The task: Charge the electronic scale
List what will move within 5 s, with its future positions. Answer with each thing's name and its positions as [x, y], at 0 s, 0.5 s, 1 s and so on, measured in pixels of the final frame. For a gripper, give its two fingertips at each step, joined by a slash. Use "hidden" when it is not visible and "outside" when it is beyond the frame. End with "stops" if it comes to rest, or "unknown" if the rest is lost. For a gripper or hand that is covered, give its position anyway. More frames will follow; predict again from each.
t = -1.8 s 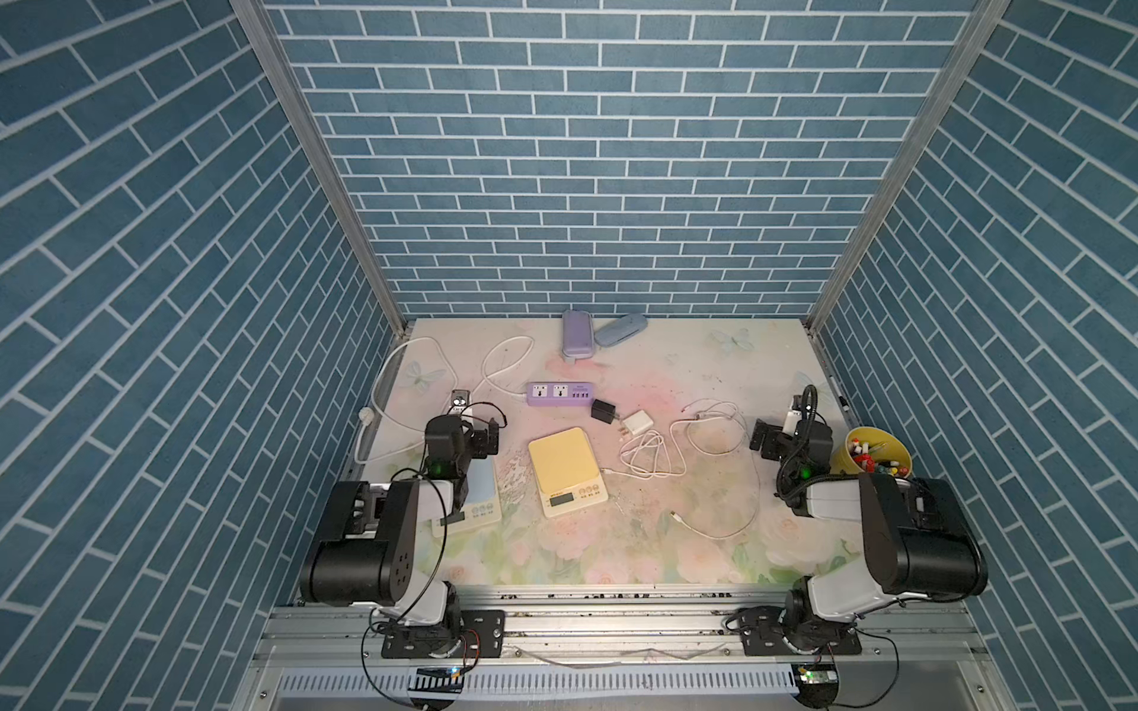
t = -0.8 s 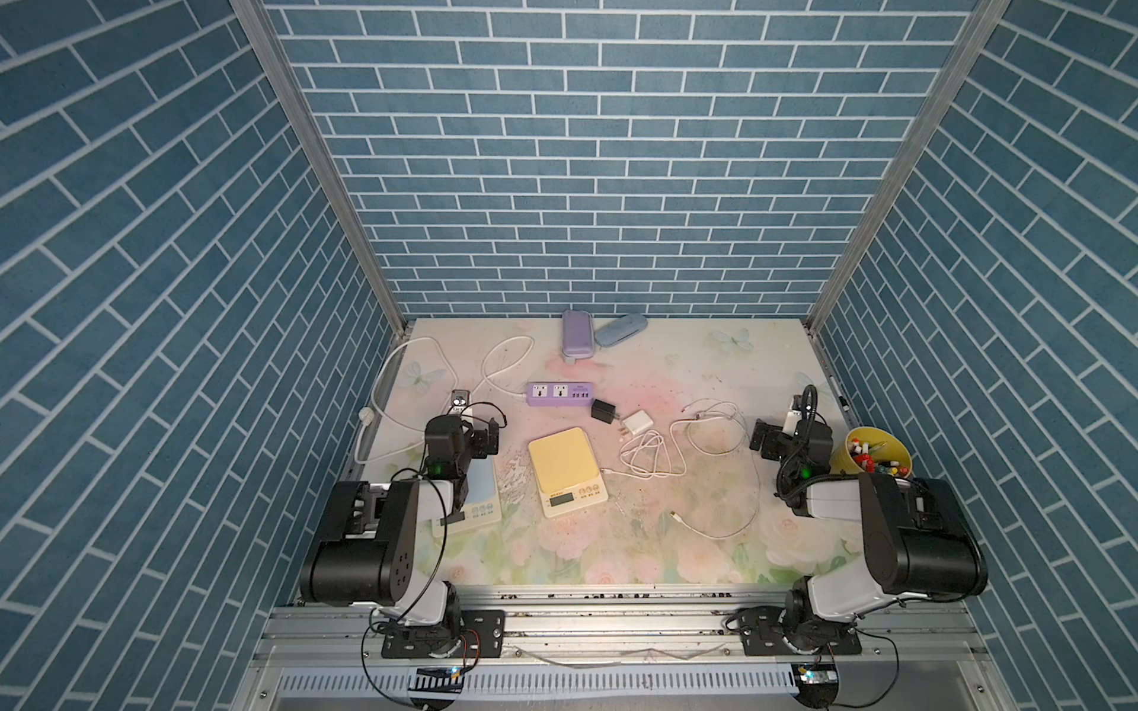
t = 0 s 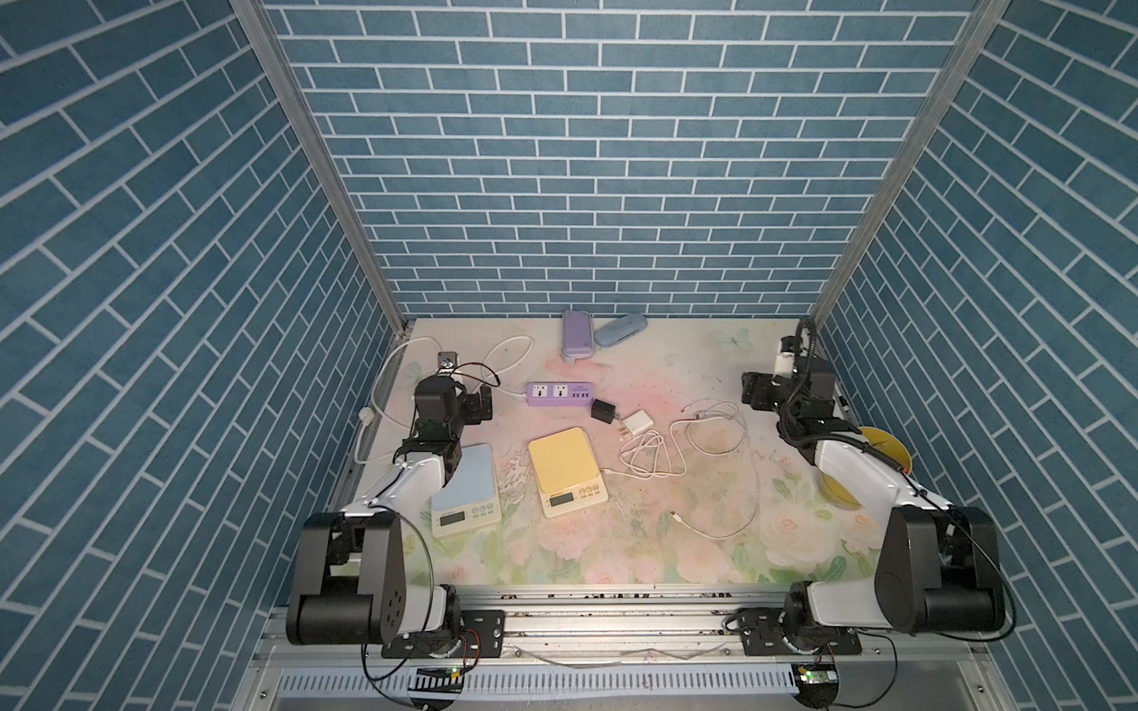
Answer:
white charger plug: [637, 423] [637, 423] [637, 423] [637, 423] hidden hidden hidden hidden hidden [581, 359] [578, 374]
robot's left gripper: [439, 388]/[483, 387] [480, 394]/[521, 393] [563, 399]/[597, 420] [622, 401]/[640, 424] [624, 415]/[638, 435] [630, 409]/[642, 422] [618, 379]/[633, 393] [608, 391]/[621, 406] [603, 387]/[618, 403] [536, 361]/[568, 373] [510, 384]/[535, 375]
robot's right gripper: [743, 376]/[777, 379] [623, 410]/[645, 399] [652, 426]/[678, 418] [711, 423]/[741, 427] [708, 425]/[737, 430] [699, 412]/[723, 422] [660, 378]/[682, 390] [620, 373]/[640, 383] [608, 386]/[614, 388] [587, 361]/[593, 356] [555, 374]/[559, 367]

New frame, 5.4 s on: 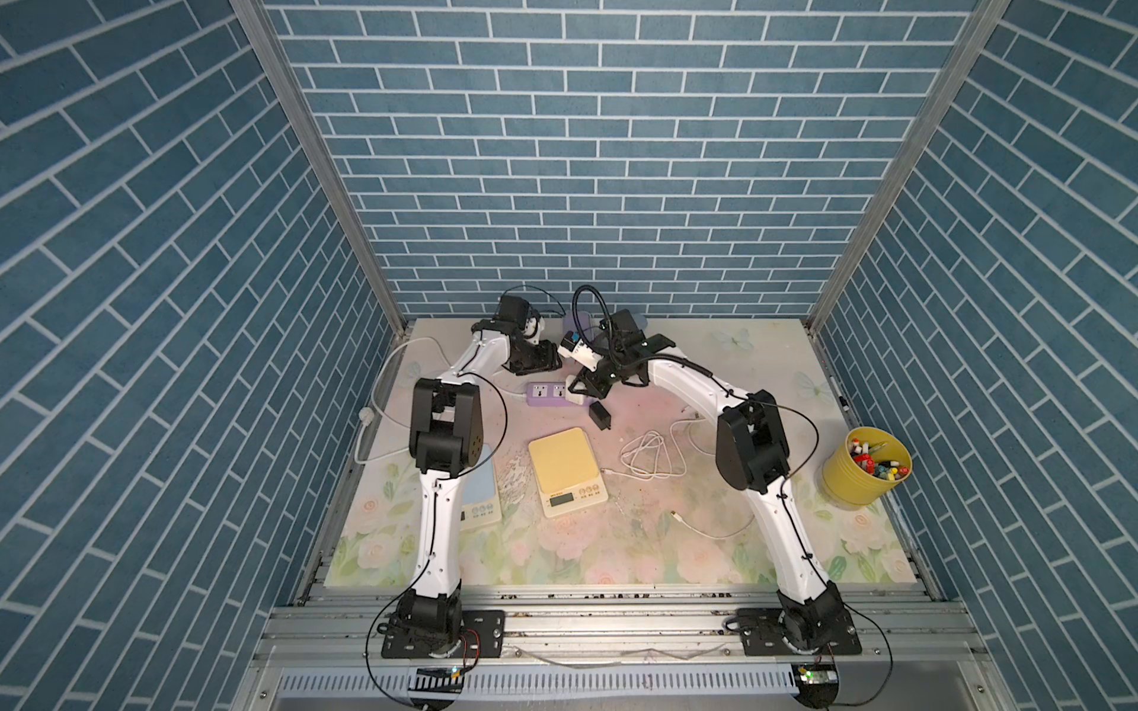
white charger plug: [574, 389] [568, 387] [544, 388] [537, 391] [537, 392] [535, 389] [533, 388] [533, 396] stops
purple power strip: [560, 393] [556, 409] stops
robot's left gripper: [540, 368]/[560, 364] [550, 398]/[572, 397] [504, 382]/[527, 374] [503, 399]/[526, 389] [502, 397]/[524, 387] [499, 396]/[522, 386] [491, 397]/[514, 385] stops
robot's right gripper: [569, 390]/[573, 383] [572, 388]/[576, 380] [530, 388]/[534, 379] [531, 394]/[534, 386] [531, 397]/[534, 388] [527, 395]/[531, 386] [525, 394]/[529, 385] [528, 402]/[531, 393] [527, 404]/[529, 395] [529, 402]/[532, 393] [540, 413]/[547, 391]

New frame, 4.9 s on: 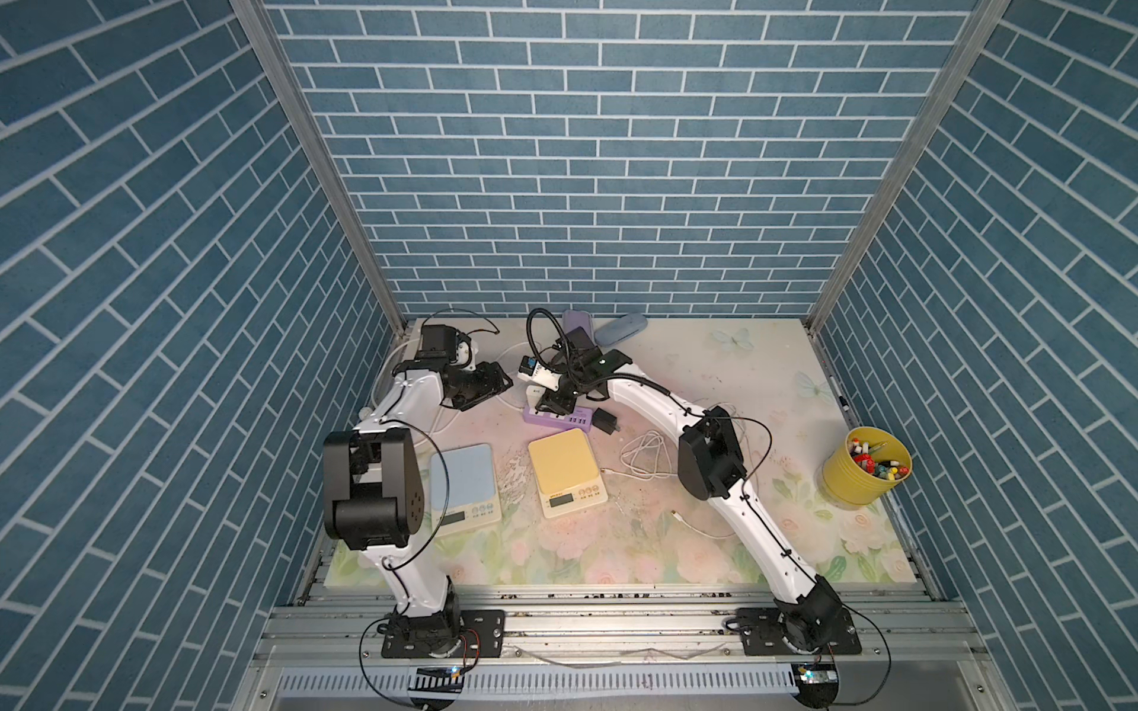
robot's left gripper: [487, 395]/[511, 383] [479, 387]/[505, 377] [542, 387]/[569, 388] [644, 392]/[663, 397] [680, 409]/[698, 412] [690, 408]/[702, 409] [700, 415]/[701, 415] [695, 391]/[697, 392] [648, 355]/[650, 357] [618, 373]/[619, 375] [606, 377]/[607, 378]
robot's right gripper: [537, 408]/[542, 391] [535, 380]/[550, 345] [665, 360]/[693, 353] [724, 415]/[744, 418] [718, 440]/[730, 443] [716, 446]/[728, 448] [720, 438]/[731, 441] [748, 392]/[764, 395] [716, 348]/[736, 352] [637, 364]/[650, 356] [626, 375]/[632, 369]

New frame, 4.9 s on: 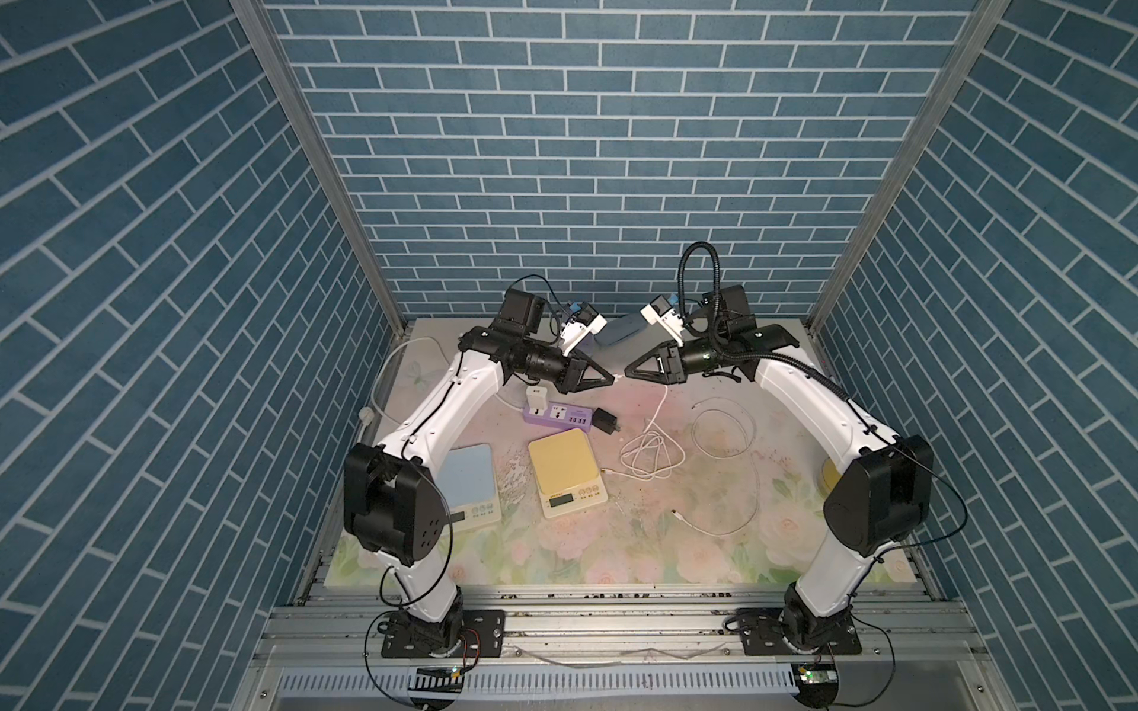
robot's left gripper: [611, 379]/[612, 379] [583, 378]/[584, 378] [587, 363]/[588, 363] [580, 362]/[582, 362] [576, 364]/[577, 363] [570, 371]/[581, 371] [570, 370]/[580, 371] [586, 371]/[587, 371] stops
robot's right gripper: [627, 372]/[629, 370] [640, 357]/[652, 358] [602, 349]/[613, 359] [595, 356]/[601, 363] [582, 340]/[592, 350] [578, 353]/[578, 354] [588, 349]/[589, 350] [590, 354]/[591, 355] [586, 354]/[590, 359] [585, 356]/[588, 362] [590, 364]/[593, 368]

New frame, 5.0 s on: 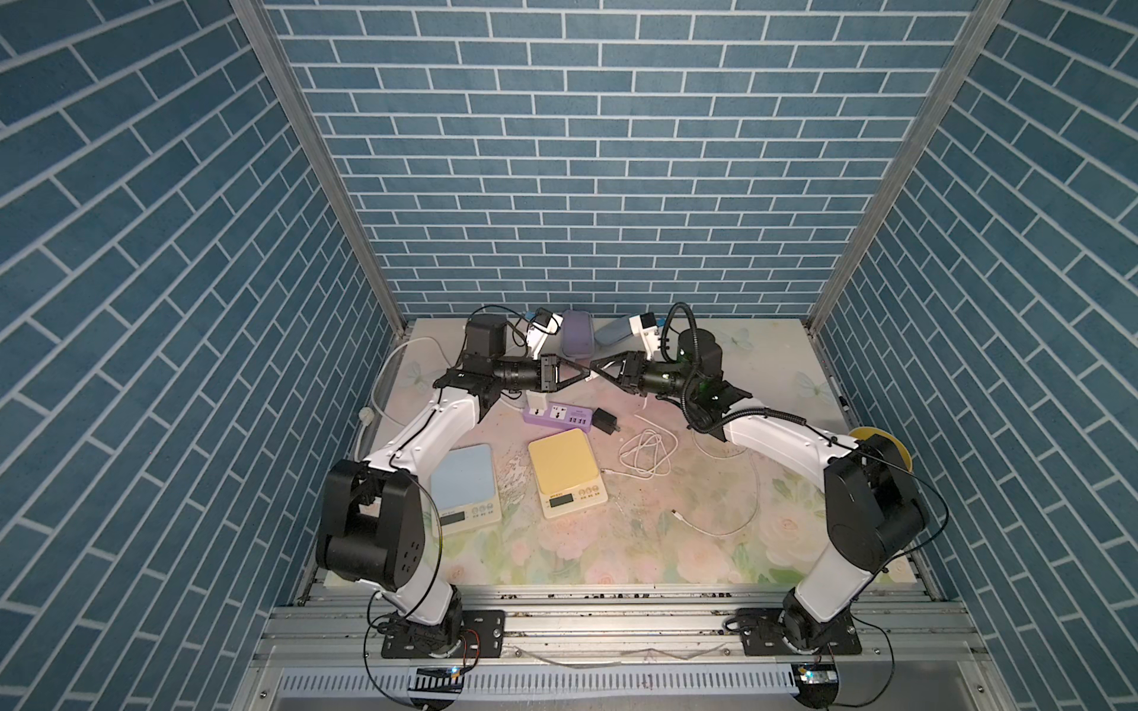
white charging cable: [644, 441] [644, 441] [643, 443] [642, 447] [639, 447] [629, 442] stops
robot's left gripper: [587, 371]/[587, 371] [587, 371]/[587, 371] [495, 357]/[507, 352] [509, 385]/[519, 381] [506, 423]/[518, 419] [507, 427]/[519, 422] [495, 414]/[510, 405] [503, 423]/[515, 413] stops
robot's right gripper: [590, 365]/[593, 368] [594, 368]/[595, 369] [579, 363]/[582, 363] [581, 409]/[583, 408] [587, 422]/[590, 422] [547, 413]/[548, 411] [529, 410]/[529, 407] [530, 409]/[530, 406] [529, 413]/[529, 411] [525, 399]/[524, 396] [527, 402]/[526, 399]

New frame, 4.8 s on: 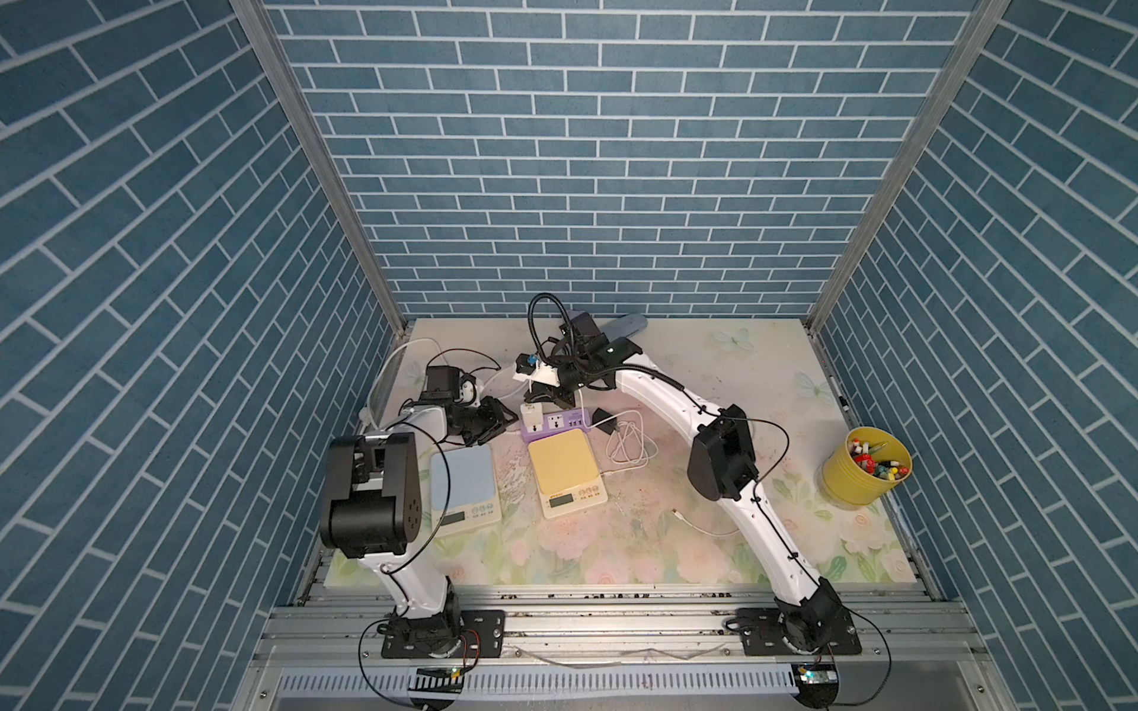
white charger plug: [532, 416] [532, 416] [535, 416] [537, 416] [539, 416] [541, 416] [541, 416] [541, 416] [544, 415] [551, 414] [558, 412]
purple power strip: [555, 423] [555, 423] [558, 423] [560, 423] [562, 423] [564, 423] [564, 423] [564, 423] [566, 423] [573, 424] [580, 425]
robot's left gripper: [505, 427]/[517, 417] [504, 422]/[516, 413] [513, 416]/[525, 407] [519, 411]/[531, 402] [525, 409]/[537, 401] [524, 409]/[537, 402] [524, 412]/[537, 404] [523, 415]/[536, 408] [523, 416]/[535, 408] [526, 417]/[540, 409] [518, 395]/[536, 389]
robot's right gripper: [526, 401]/[526, 398] [529, 403]/[529, 400] [531, 404]/[530, 401] [531, 405]/[531, 403] [535, 406]/[534, 403] [538, 406]/[537, 403] [539, 409]/[539, 406] [541, 409]/[541, 406] [543, 410]/[543, 407] [548, 403]/[549, 401] [556, 386]/[557, 384]

